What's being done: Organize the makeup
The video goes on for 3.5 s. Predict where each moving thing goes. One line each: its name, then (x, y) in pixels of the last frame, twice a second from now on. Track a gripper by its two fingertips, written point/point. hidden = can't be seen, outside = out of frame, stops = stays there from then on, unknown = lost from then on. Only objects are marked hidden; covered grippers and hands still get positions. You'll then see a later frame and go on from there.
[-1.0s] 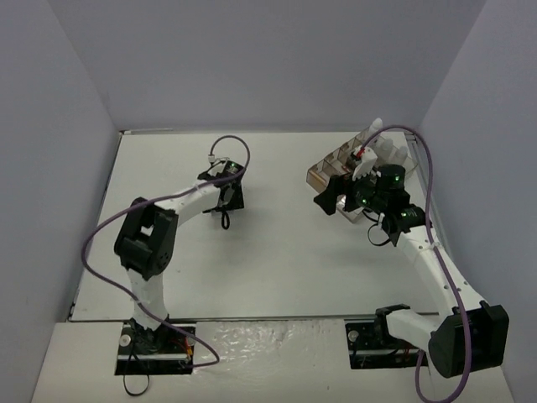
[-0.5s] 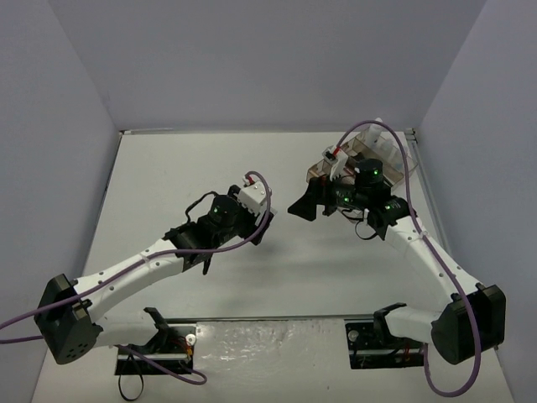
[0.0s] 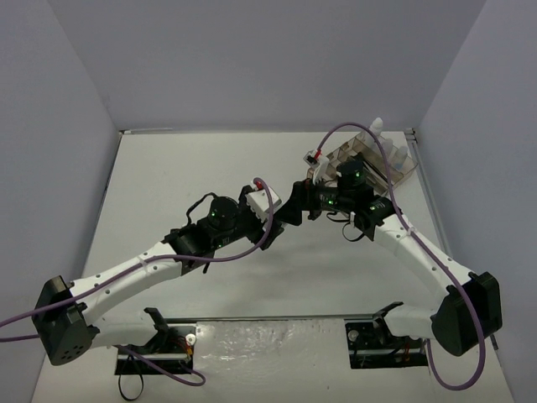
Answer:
square mirrored makeup compact: (276, 217) (279, 216) (302, 205) (354, 188) (353, 200) stops
robot's left gripper: (266, 208)/(281, 226) (268, 206)/(283, 224) (240, 202)/(266, 218) (159, 202)/(190, 198) (154, 211)/(185, 206) (153, 211)/(183, 205) (135, 217)/(168, 211) (133, 225)/(166, 220)
robot's right gripper: (275, 217)/(288, 208) (277, 212)/(278, 211) (317, 193)/(318, 192) (353, 190)/(354, 189) (346, 192)/(357, 188) (366, 166)/(397, 163) (409, 181)/(444, 192) (407, 205)/(443, 216)

